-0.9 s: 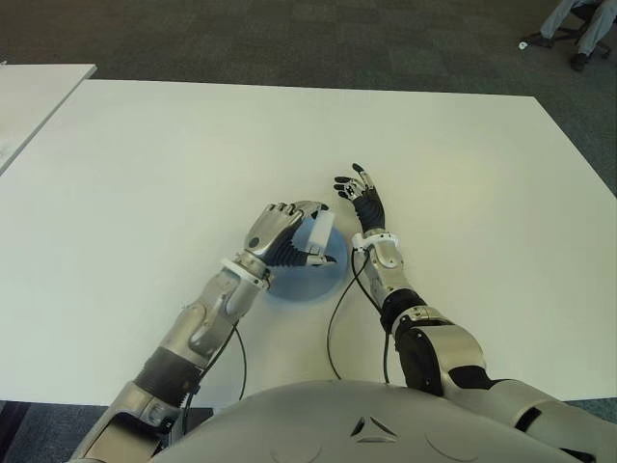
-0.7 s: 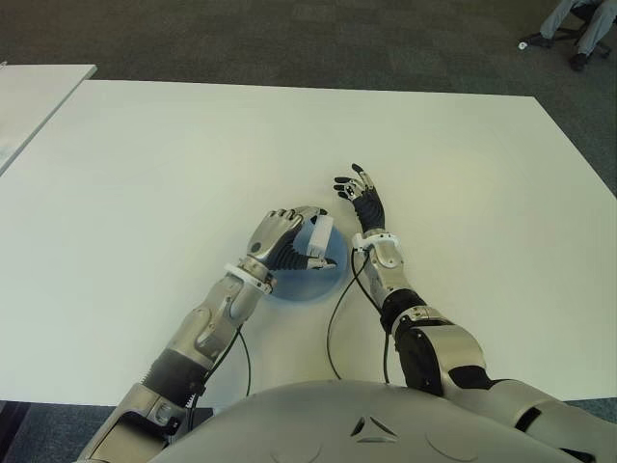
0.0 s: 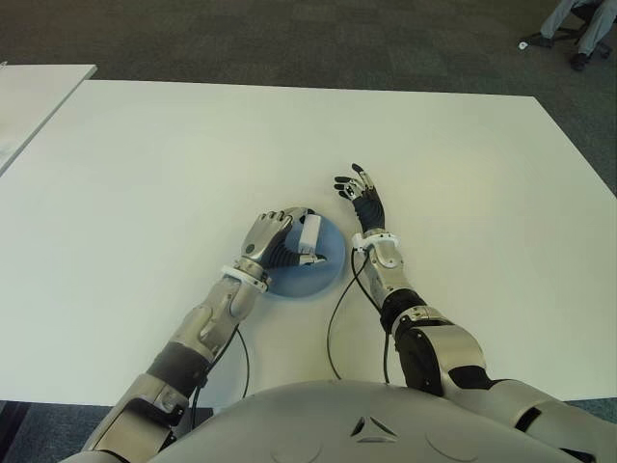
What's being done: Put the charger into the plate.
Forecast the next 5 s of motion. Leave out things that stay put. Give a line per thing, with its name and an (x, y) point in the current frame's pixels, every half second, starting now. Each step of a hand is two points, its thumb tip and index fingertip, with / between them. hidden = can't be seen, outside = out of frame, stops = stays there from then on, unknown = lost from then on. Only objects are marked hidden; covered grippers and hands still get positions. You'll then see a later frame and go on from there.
left robot hand: (326, 258)/(313, 212) (323, 258)/(313, 211) (321, 261)/(313, 210) (323, 262)/(315, 210) (324, 263)/(317, 209) (315, 244)/(304, 183) (284, 187)/(255, 113) (248, 173)/(214, 123) (224, 178)/(196, 154) (234, 194)/(213, 174) (232, 192)/(211, 173)

